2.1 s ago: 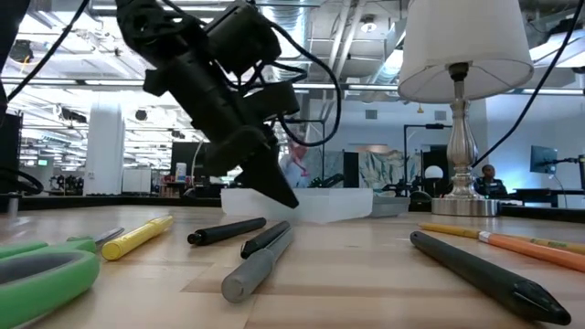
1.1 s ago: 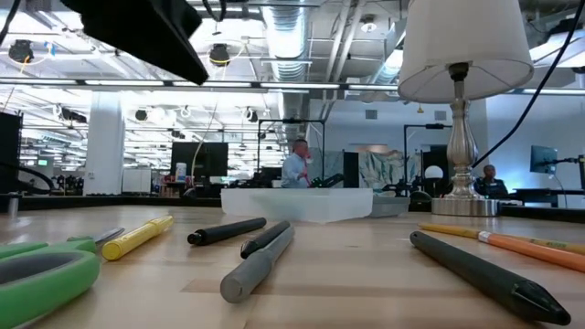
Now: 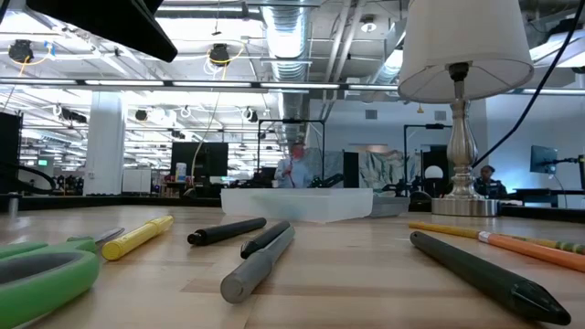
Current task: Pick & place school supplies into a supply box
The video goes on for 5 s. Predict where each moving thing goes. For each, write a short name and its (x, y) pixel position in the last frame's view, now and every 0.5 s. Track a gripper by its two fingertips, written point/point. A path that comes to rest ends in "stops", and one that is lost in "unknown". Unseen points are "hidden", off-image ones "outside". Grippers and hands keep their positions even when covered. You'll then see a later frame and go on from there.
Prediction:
plain yellow marker: hidden (576, 241) (548, 214) (519, 170) (347, 127) (316, 141) (311, 137) hidden hidden hidden hidden
yellow pencil with eraser: (499, 237) (481, 233) (438, 225) stops
robot's left gripper: (174, 54)/(173, 54) (164, 73)/(163, 73) (138, 86)/(137, 86) (121, 131)/(120, 131) (130, 123)/(129, 123) (119, 110)/(118, 110) (120, 109)/(119, 108) (126, 107)/(126, 107) (153, 131)/(153, 131) (170, 194)/(169, 194) (152, 205)/(151, 205)
robot's right gripper: outside outside outside (537, 177)/(536, 177) (342, 129)/(342, 129) (311, 141)/(312, 141) (304, 135)/(308, 137) (298, 125)/(304, 128) (352, 126)/(351, 124) (443, 101)/(441, 97) (473, 85)/(469, 83)

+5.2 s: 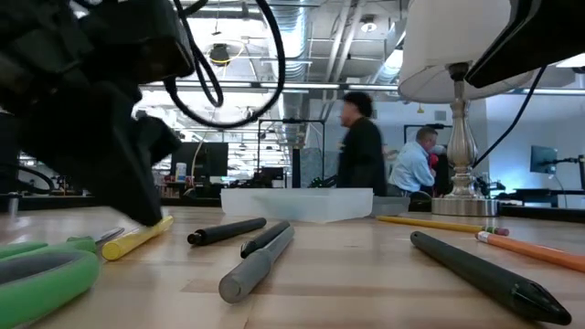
yellow highlighter with black lettering: (138, 238) (58, 234) (42, 238) (42, 238) (42, 238) (42, 238) (42, 238) (42, 238) (48, 238) (73, 235) (75, 226)
green-handled scissors: (44, 271) (37, 277) (44, 278) (44, 278) (44, 278) (44, 278) (44, 278) (44, 278) (48, 278) (63, 278) (66, 277)
robot's left gripper: (153, 222)/(152, 222) (104, 271)/(102, 271) (68, 196)/(65, 196) (50, 199)/(34, 200) (53, 198)/(25, 200) (53, 197)/(26, 200) (50, 198)/(22, 201) (56, 199)/(29, 202) (60, 200)/(34, 203) (45, 237)/(16, 243) (74, 241)/(63, 245)
robot's right gripper: (473, 85)/(468, 82) (469, 87)/(465, 84) (465, 84)/(462, 81) (462, 85)/(459, 82) (462, 84)/(459, 81) (467, 80)/(464, 79) (476, 76)/(471, 74) (476, 75)/(471, 74) (485, 71)/(478, 70) (491, 69)/(483, 68) (490, 68)/(483, 68)

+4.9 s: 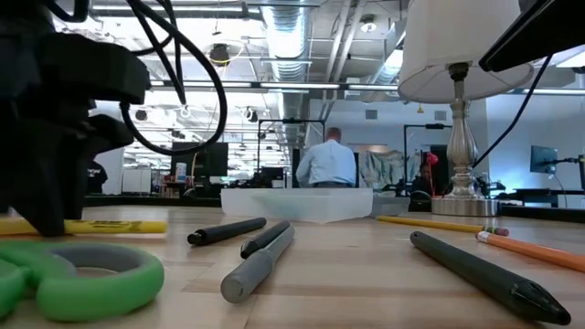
yellow highlighter with black lettering: (73, 227) (85, 225) (103, 223) (103, 223) (106, 222) (139, 192) (226, 145) (282, 150) (271, 186) (274, 204) (274, 204)
robot's left gripper: (70, 241)/(56, 245) (86, 240)/(79, 244) (102, 236)/(98, 239) (98, 238)/(93, 240) (107, 232)/(104, 234) (136, 203)/(133, 206) (231, 141)/(230, 144) (285, 147)/(284, 150) (283, 152)/(281, 158) (280, 144)/(277, 152) (216, 145)/(209, 153)
robot's right gripper: (490, 68)/(483, 68) (490, 68)/(483, 68) (490, 67)/(482, 67) (491, 67)/(483, 67) (491, 67)/(483, 67) (491, 69)/(483, 68) (490, 69)/(482, 68) (489, 68)/(482, 68) (490, 68)/(482, 68) (451, 131)/(454, 130) (412, 178)/(419, 175)

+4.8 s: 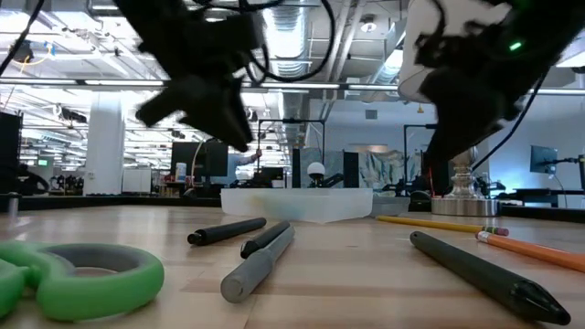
yellow pencil with eraser: (442, 225) (442, 225) (446, 225) (452, 225) (470, 226) (491, 228) (495, 228) (524, 224) (520, 205) (424, 127) (372, 134)
robot's left gripper: (251, 140)/(247, 149) (176, 135)/(165, 144) (149, 110)/(135, 119) (149, 110)/(136, 119) (149, 110)/(136, 119) (154, 107)/(142, 116) (162, 111)/(151, 120) (162, 110)/(152, 120) (163, 110)/(153, 119) (163, 110)/(153, 120) (155, 117)/(144, 125)
robot's right gripper: (427, 167)/(434, 164) (403, 187)/(411, 184) (418, 225)/(425, 220) (442, 237)/(445, 233) (494, 245)/(493, 244) (515, 252)/(513, 249) (515, 242)/(514, 242) (538, 226)/(538, 226) (537, 216)/(537, 216) (436, 125)/(436, 125) (307, 103)/(307, 103)

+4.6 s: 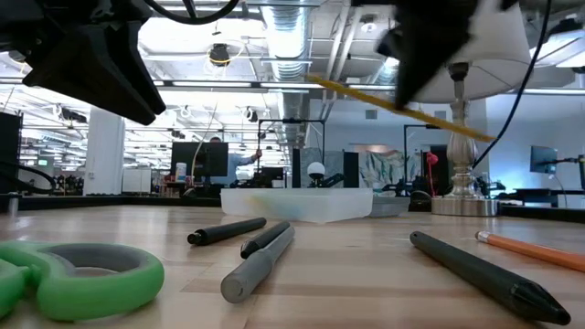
yellow pencil with eraser: (400, 109) (365, 140) (330, 171) (309, 190) hidden hidden hidden hidden hidden hidden hidden
black click pen: (227, 231) (227, 231) (227, 231) (227, 231) (227, 231) (227, 231) (227, 231) (227, 231) (227, 231) (206, 228) (180, 223)
robot's left gripper: (162, 110)/(153, 120) (152, 119)/(141, 127) (146, 130)/(135, 139) (147, 130)/(136, 139) (144, 132)/(133, 141) (150, 127)/(141, 135) (196, 109)/(180, 108) (254, 192)/(250, 197) (263, 228)/(255, 236) (215, 241)/(204, 250) (204, 203)/(191, 211)
robot's right gripper: (398, 112)/(398, 112) (303, 106)/(303, 106) (293, 123)/(293, 123) (299, 137)/(303, 139) (318, 88)/(310, 97) outside (510, 88)/(482, 100) (548, 95)/(523, 99) (576, 74)/(546, 80) (566, 78)/(539, 83) (540, 84)/(518, 87)

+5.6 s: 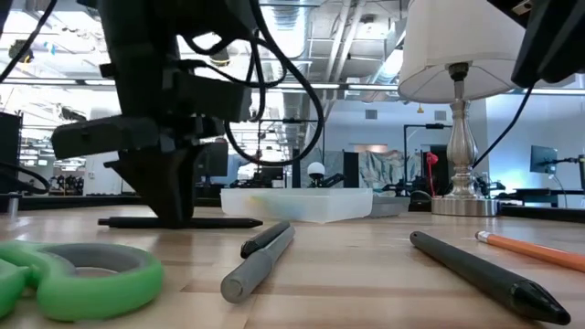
black click pen: (180, 223) (182, 223) (185, 223) (208, 206) (255, 148) (281, 158) (290, 162) hidden hidden hidden hidden
robot's left gripper: (187, 217)/(176, 226) (182, 229)/(173, 235) (180, 232)/(177, 234) (200, 209)/(197, 211) (246, 150)/(244, 153) (289, 153)/(288, 156) (286, 160)/(284, 164) (278, 155)/(272, 164) (261, 147)/(253, 157) (251, 108)/(244, 122) (232, 81)/(225, 95)
robot's right gripper: (548, 81)/(524, 85) (548, 81)/(525, 85) (548, 81)/(525, 85) (546, 92)/(523, 95) (532, 107)/(512, 107) (536, 106)/(515, 105) (578, 104)/(552, 104) outside outside outside outside

